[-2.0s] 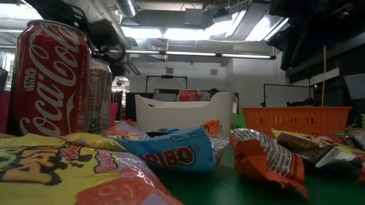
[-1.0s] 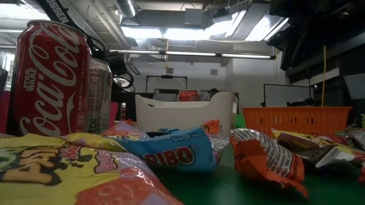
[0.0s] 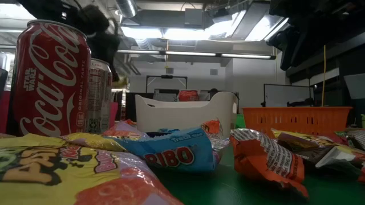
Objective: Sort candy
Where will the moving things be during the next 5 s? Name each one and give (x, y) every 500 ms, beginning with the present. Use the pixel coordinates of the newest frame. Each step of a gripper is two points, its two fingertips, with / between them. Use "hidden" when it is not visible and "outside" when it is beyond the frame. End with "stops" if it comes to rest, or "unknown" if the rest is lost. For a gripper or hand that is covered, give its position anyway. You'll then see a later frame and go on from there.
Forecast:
small pale wrapped candy: hidden hidden hidden hidden hidden hidden hidden hidden hidden (189, 57) (220, 61)
robot's left gripper: (121, 84)/(121, 84) (80, 91)/(80, 91) (93, 92)/(95, 87) (124, 85)/(129, 83) (127, 112)/(132, 111) (124, 129)/(129, 128) (126, 130)/(126, 130) (136, 117)/(136, 117) (164, 81)/(164, 81) (193, 43)/(193, 43) (225, 64)/(225, 64)
robot's right gripper: (293, 68)/(283, 71) (293, 68)/(283, 71) (293, 68)/(283, 71) (291, 67)/(282, 71) (289, 66)/(280, 69) (290, 66)/(280, 69) (290, 66)/(280, 69) (262, 62)/(257, 62) (259, 61)/(255, 60) (259, 61)/(255, 60) (266, 52)/(262, 53)

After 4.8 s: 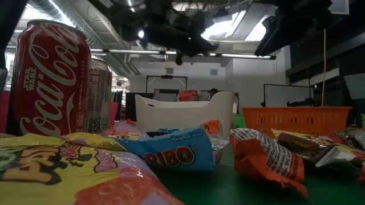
small pale wrapped candy: (213, 47) (231, 84) hidden hidden hidden hidden hidden hidden hidden hidden hidden
robot's left gripper: (215, 49)/(215, 49) (231, 84)/(231, 84) (229, 90)/(232, 89) (229, 90)/(233, 88) (230, 90)/(234, 88) (230, 90)/(234, 88) (231, 89)/(235, 87) (239, 79)/(242, 76) (245, 72)/(249, 69) (244, 71)/(248, 68) (242, 74)/(246, 71)
robot's right gripper: (261, 57)/(257, 57) (271, 52)/(267, 52) (271, 65)/(270, 64) (281, 90)/(283, 90) (285, 109)/(289, 109) (294, 133)/(299, 132) (301, 140)/(301, 139) (287, 121)/(287, 121) (262, 90)/(262, 90) (243, 77)/(243, 77) (242, 76)/(242, 76)

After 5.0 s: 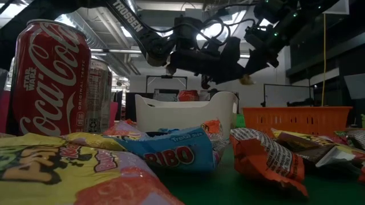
yellow candy packet: (245, 77) (244, 77) (243, 76) (243, 75) (239, 73) (214, 63) (132, 58) hidden hidden hidden hidden
robot's left gripper: (242, 74)/(246, 71) (237, 80)/(241, 78) (237, 81)/(242, 78) (241, 79)/(241, 79) (240, 78)/(240, 78) (207, 64)/(207, 64) (122, 55)/(122, 55) (62, 74)/(62, 74) (55, 81)/(54, 81) (102, 87)/(103, 86) (139, 86)/(143, 85)
robot's right gripper: (242, 76)/(242, 76) (245, 78)/(245, 78) (240, 73)/(240, 73) (239, 73)/(239, 73) (240, 71)/(243, 73) (249, 64)/(252, 67) stops

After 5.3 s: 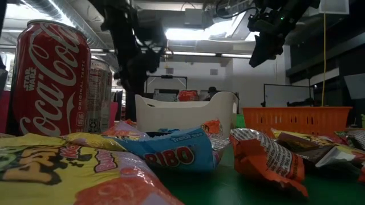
orange candy packet: (133, 125) (133, 125) (133, 125) (135, 117) (146, 95) (168, 70) (191, 45) (196, 37) (198, 31) (204, 28) (210, 27)
robot's left gripper: (139, 104)/(142, 104) (134, 124)/(137, 125) (135, 126)/(136, 126) (137, 118)/(137, 118) (147, 92)/(147, 92) (179, 62)/(179, 62) (194, 41)/(194, 41) (196, 35)/(196, 35) (200, 26)/(200, 26) stops
robot's right gripper: (250, 66)/(252, 68) (250, 66)/(252, 68) (250, 66)/(253, 68) (250, 66)/(253, 68) (245, 59)/(246, 62) (229, 29)/(227, 35) (214, 23)/(211, 27) (213, 26)/(208, 29) (211, 31)/(206, 33) (208, 31)/(208, 31) (209, 30)/(209, 30)

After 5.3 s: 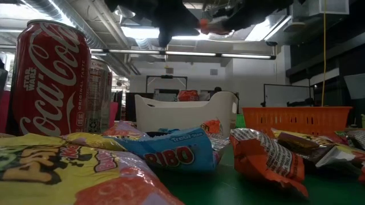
orange candy packet: (133, 126) (133, 126) (133, 126) (133, 126) (133, 126) (133, 126) (133, 126) (133, 126) (133, 125) (135, 116) (147, 73)
robot's left gripper: (200, 34)/(201, 27) (198, 36)/(200, 28) (197, 39)/(199, 32) (195, 43)/(197, 36) (160, 81)/(164, 79) (141, 97)/(146, 97) (132, 111)/(138, 111) (128, 124)/(134, 125) (129, 128)/(131, 128) (135, 117)/(135, 117) (149, 70)/(149, 70)
robot's right gripper: (224, 27)/(224, 27) (270, 19)/(269, 20) outside outside outside outside outside outside outside (347, 11)/(326, 21) (273, 21)/(267, 22)

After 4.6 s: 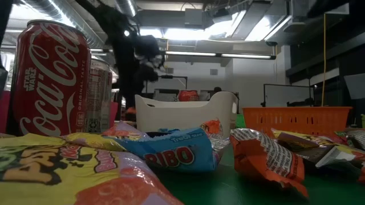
orange candy packet: (135, 114) (151, 63) (175, 13) (175, 8) (176, 4) (181, 7) (250, 35) hidden hidden hidden hidden
robot's left gripper: (138, 109)/(138, 109) (151, 62)/(151, 62) (174, 13)/(173, 12) outside outside (178, 9)/(177, 2) (173, 30)/(174, 20) (172, 39)/(174, 32) (168, 45)/(170, 39) (152, 66)/(155, 63) (141, 86)/(143, 85)
robot's right gripper: (324, 13)/(310, 19) (259, 16)/(254, 16) (213, 4)/(207, 4) outside outside outside (245, 28)/(244, 28) outside outside outside outside

